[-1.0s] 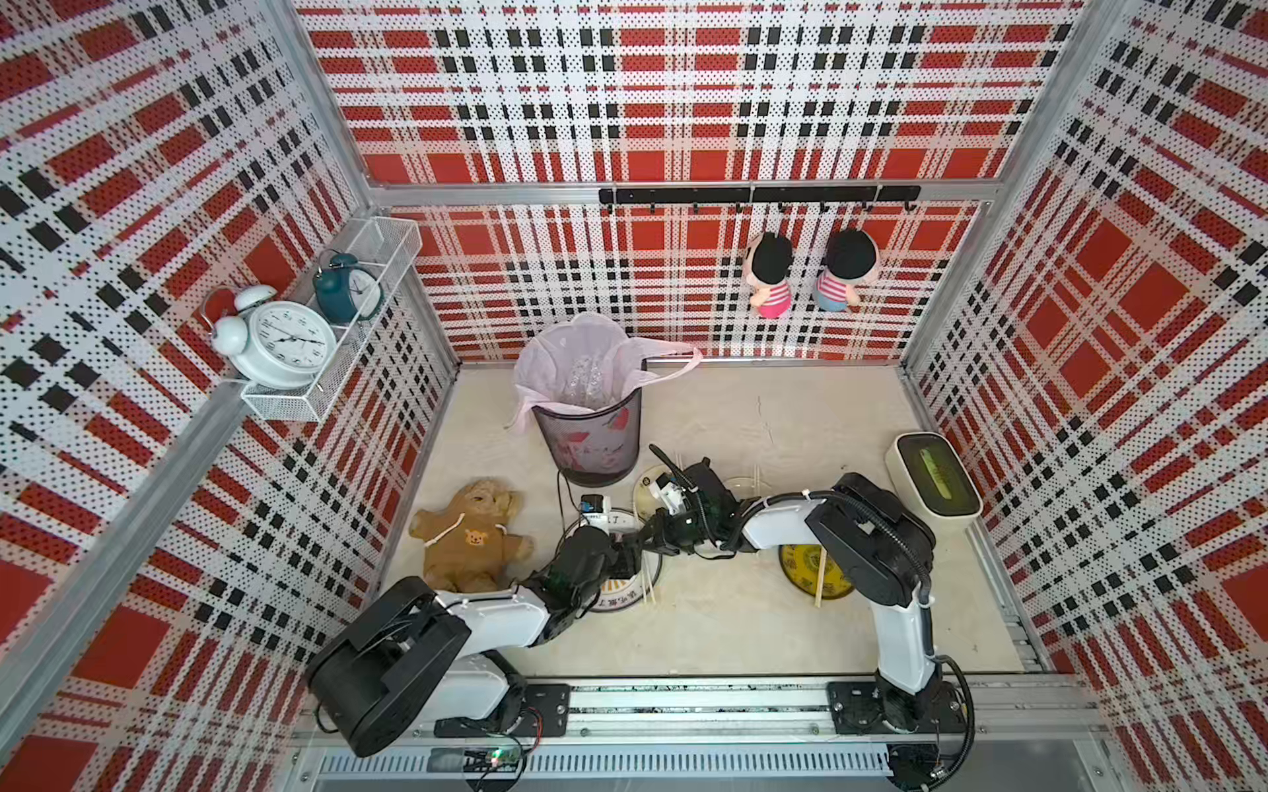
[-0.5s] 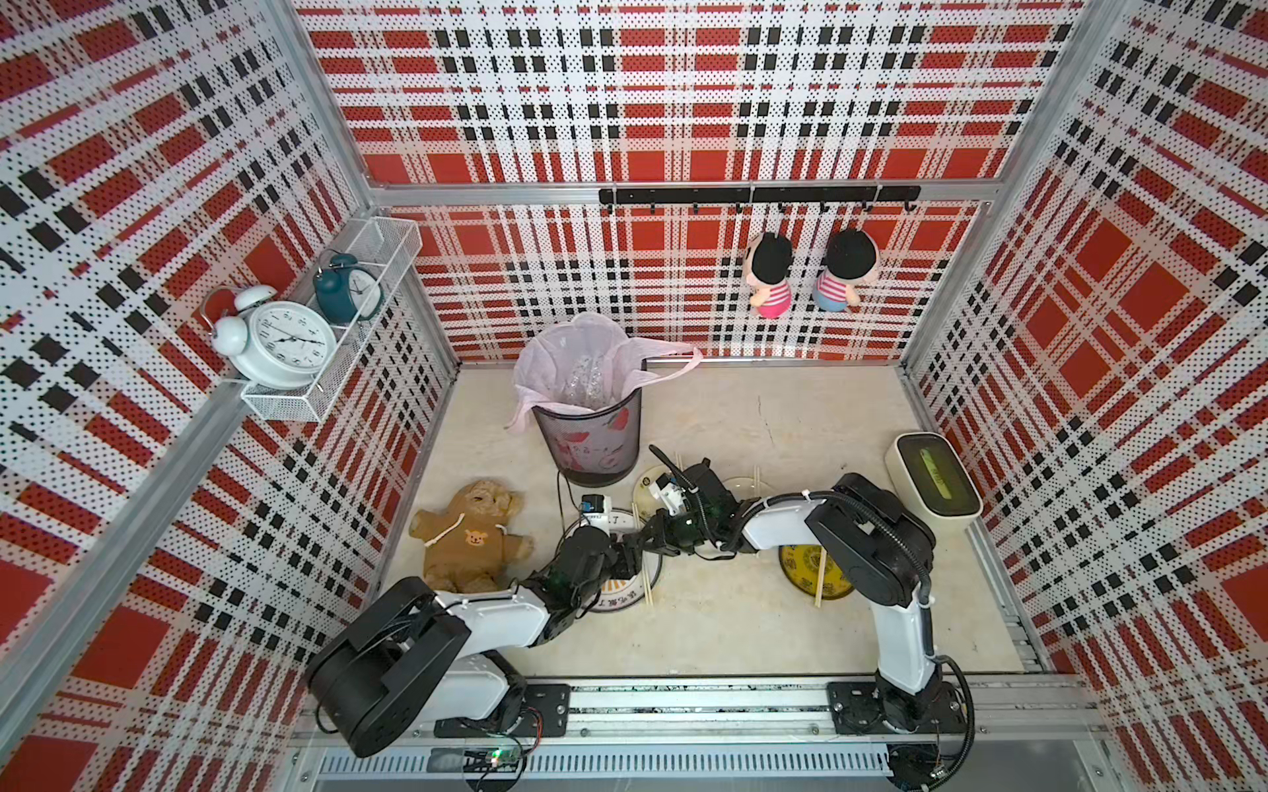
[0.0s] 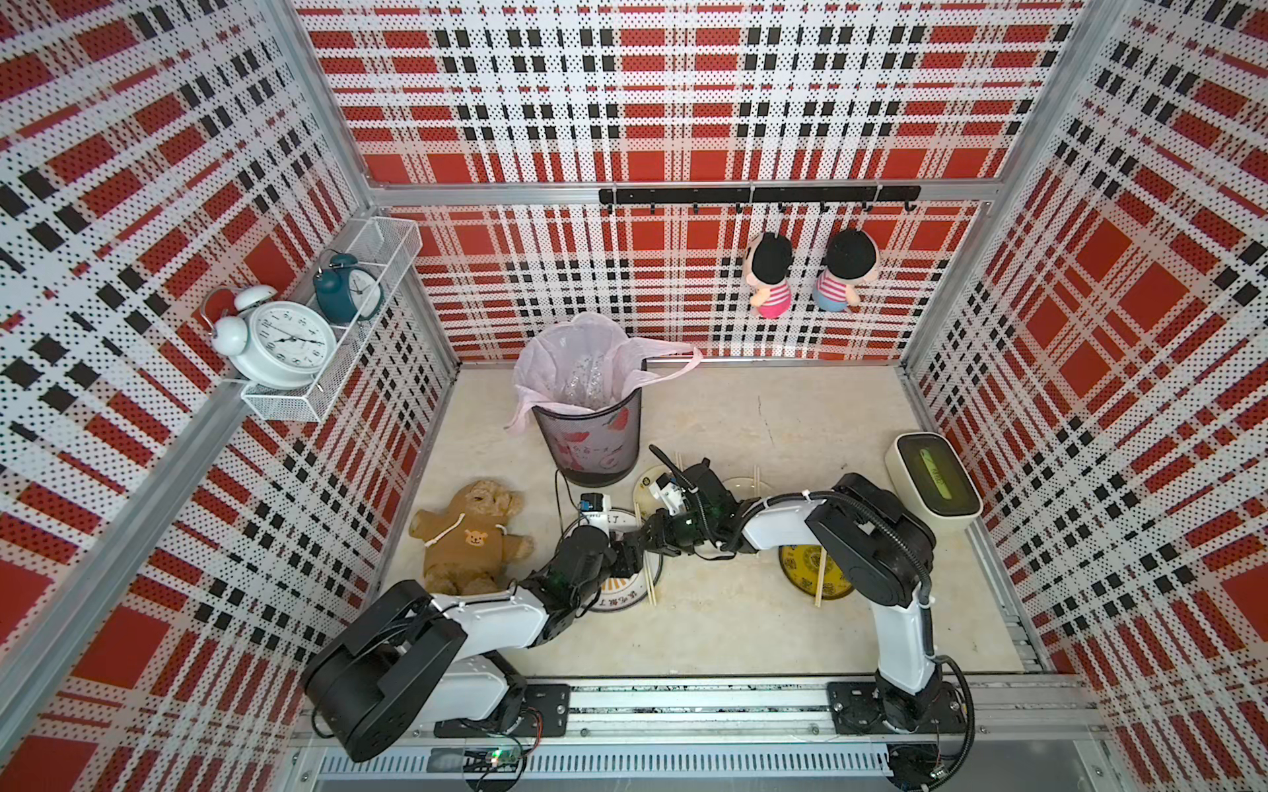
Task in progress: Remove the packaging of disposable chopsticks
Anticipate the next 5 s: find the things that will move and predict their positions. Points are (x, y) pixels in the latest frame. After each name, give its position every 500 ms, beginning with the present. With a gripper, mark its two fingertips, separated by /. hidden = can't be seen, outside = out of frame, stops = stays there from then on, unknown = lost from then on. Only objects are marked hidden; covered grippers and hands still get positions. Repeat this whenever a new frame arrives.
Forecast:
robot's left gripper: (617, 535)/(647, 535) (618, 533)/(648, 534) (618, 531)/(647, 531) (617, 527)/(647, 528) (615, 526)/(646, 527) (592, 505)/(632, 504) (493, 468)/(544, 452) (465, 500)/(516, 481) (466, 481)/(516, 463) (469, 468)/(519, 451) (470, 468)/(520, 452)
robot's right gripper: (630, 545)/(636, 547) (629, 545)/(637, 547) (630, 544)/(639, 545) (630, 540)/(640, 542) (632, 538)/(643, 539) (651, 502)/(672, 500) (800, 452)/(855, 453) (835, 469)/(887, 474) (843, 458)/(894, 467) stops

